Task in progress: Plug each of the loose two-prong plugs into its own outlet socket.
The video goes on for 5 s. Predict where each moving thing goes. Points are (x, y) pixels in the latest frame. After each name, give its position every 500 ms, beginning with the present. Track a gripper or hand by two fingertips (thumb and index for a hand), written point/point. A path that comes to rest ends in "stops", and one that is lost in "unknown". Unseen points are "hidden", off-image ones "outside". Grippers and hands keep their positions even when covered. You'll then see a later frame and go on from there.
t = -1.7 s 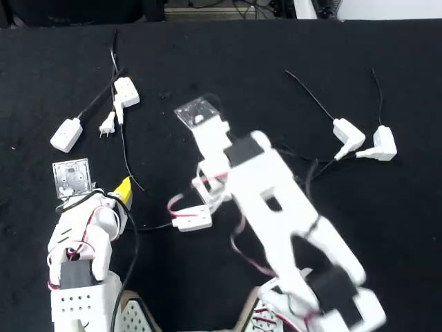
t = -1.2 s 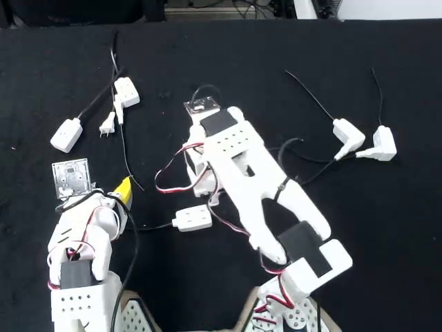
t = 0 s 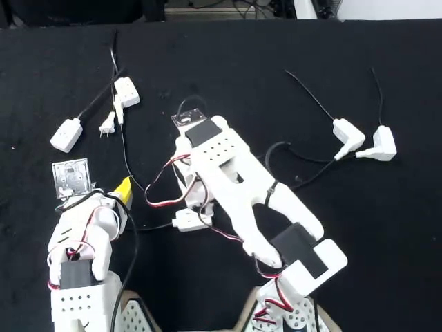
left gripper: (129, 177)/(131, 187) (129, 177)/(131, 187) (129, 177)/(131, 187) (129, 177)/(131, 187) (129, 177)/(131, 187) (129, 177)/(131, 187) (129, 177)/(131, 187) (129, 177)/(131, 187) (111, 175)/(115, 186) (91, 174)/(97, 184) (83, 174)/(89, 184)
right gripper: (204, 207)/(214, 205) (205, 208)/(214, 206) (205, 209)/(214, 207) (204, 209)/(213, 207) (202, 209)/(212, 207) (201, 210)/(211, 208) (200, 211)/(210, 208) (200, 211)/(209, 207) (198, 210)/(208, 205) (198, 216)/(205, 209) (198, 220)/(204, 212)

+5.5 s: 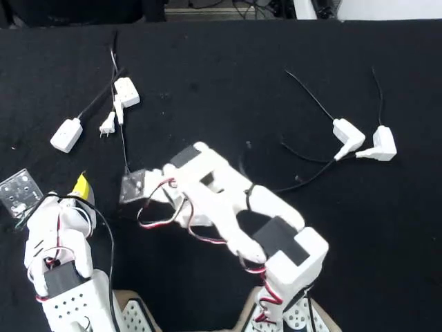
white outlet socket with black cord: (193, 214) (269, 155) (315, 123) stops
left gripper: (83, 174)/(89, 184) (83, 174)/(89, 184) (84, 173)/(90, 184) (85, 173)/(91, 183) (85, 173)/(91, 183) (85, 173)/(91, 183) (85, 173)/(91, 183) (89, 173)/(95, 184) (94, 171)/(99, 182) (84, 149)/(88, 159) (103, 112)/(101, 122)
right gripper: (197, 214)/(203, 207) (270, 156)/(279, 154) (315, 123)/(325, 124) (314, 123)/(327, 125) (311, 108)/(329, 111) (303, 80)/(322, 81) (268, 92)/(283, 90) (213, 159)/(223, 154) (187, 202)/(195, 195) (188, 205)/(195, 199) (188, 205)/(195, 199)

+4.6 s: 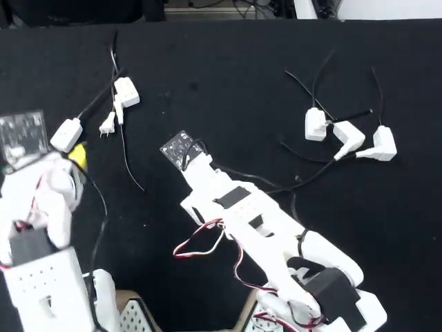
white outlet socket with black cord: (126, 92) (126, 92) (126, 92) (126, 92) (128, 91) (121, 96) (116, 97) (73, 82) (70, 133) (101, 196) (132, 216)
white two-prong plug with black cord: (119, 109) (119, 109) (119, 109) (119, 109) (119, 109) hidden (112, 114) stops
left gripper: (82, 144)/(85, 154) (108, 104)/(105, 114) (128, 80)/(119, 93) (137, 67)/(137, 75) (148, 76)/(148, 83) (134, 79)/(134, 86) (128, 80)/(128, 89) (83, 50)/(84, 61) (86, 97)/(87, 107) (118, 174)/(117, 184) (154, 199)/(150, 207)
right gripper: (188, 205)/(195, 199) (188, 205)/(195, 199) (188, 205)/(195, 199) (188, 205)/(195, 199) (188, 205)/(195, 199) (188, 205)/(195, 199) (188, 205)/(195, 199) (188, 205)/(195, 199) (189, 205)/(196, 199) (201, 194)/(209, 189) (201, 194)/(209, 188)
human hand: outside outside (62, 328)/(48, 294) (104, 315)/(55, 262) (117, 315)/(77, 272) (97, 331)/(64, 315) outside outside outside outside outside

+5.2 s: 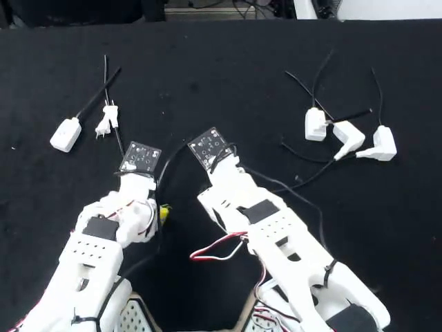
white outlet socket with black cord: (144, 225) (146, 222) (163, 226) (190, 231) (195, 230) (195, 231) (195, 231) (194, 229) (194, 229) (194, 229) (182, 230)
left gripper: (168, 209)/(164, 216) (147, 207)/(137, 219) (152, 226)/(148, 234) (181, 228)/(176, 235) (188, 213)/(183, 221) (190, 197)/(186, 205) (193, 181)/(189, 190) (128, 203)/(158, 199) (106, 205)/(143, 199) (164, 183)/(165, 193) (102, 222)/(133, 211)
right gripper: (202, 194)/(209, 188) (202, 194)/(209, 188) (212, 188)/(220, 183) (228, 178)/(237, 175) (231, 178)/(240, 175) (238, 176)/(247, 173) (245, 174)/(254, 172) stops

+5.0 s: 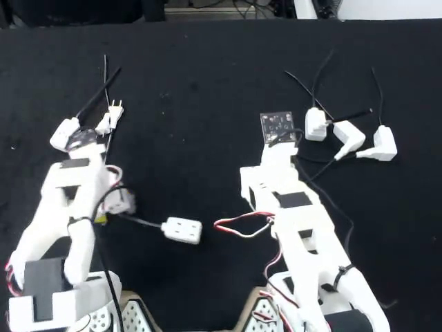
white outlet socket with black cord: (182, 230) (182, 231) (182, 231) (183, 222) (185, 206) (186, 196) stops
white two-prong plug with black cord: (115, 114) (115, 114) (115, 114) (115, 114) (115, 114) (115, 114) (115, 114) (115, 114) (114, 117) (118, 125) (156, 140)
left gripper: (102, 222)/(133, 211) (98, 207)/(118, 207) (95, 192)/(103, 203) (93, 186)/(98, 201) (93, 186)/(98, 201) (97, 183)/(101, 197) (107, 176)/(107, 188) (113, 169)/(109, 181) (103, 162)/(96, 178) (100, 151)/(91, 169) (133, 169)/(119, 189)
right gripper: (245, 174)/(254, 172) (219, 207)/(226, 203) (192, 241)/(198, 233) (184, 242)/(190, 234) (189, 222)/(196, 215) (195, 207)/(202, 200) (202, 197)/(209, 191) (208, 190)/(215, 185) (210, 188)/(218, 183) (217, 181)/(225, 176) (215, 183)/(224, 178)

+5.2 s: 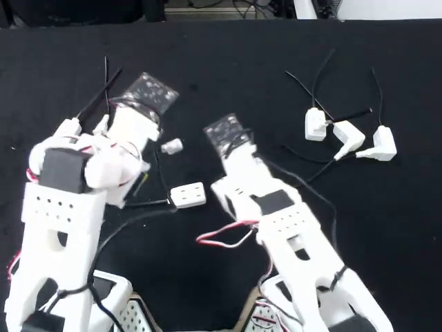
white two-prong plug with black cord: (171, 147) hidden hidden hidden hidden hidden hidden hidden (253, 194) stops
left gripper: (146, 176)/(130, 197) (171, 189)/(157, 207) (191, 199)/(177, 213) (197, 200)/(183, 213) (198, 198)/(183, 212) (191, 193)/(180, 205) (149, 184)/(144, 192) (134, 189)/(131, 196) (146, 200)/(143, 208) stops
right gripper: (215, 184)/(223, 178) (207, 193)/(216, 188) (203, 199)/(212, 193) (204, 199)/(214, 191) (208, 193)/(224, 181) (218, 180)/(231, 172) (225, 179)/(234, 174) (236, 187)/(246, 181) (252, 194)/(262, 186) (262, 191)/(272, 183) (262, 185)/(271, 178)

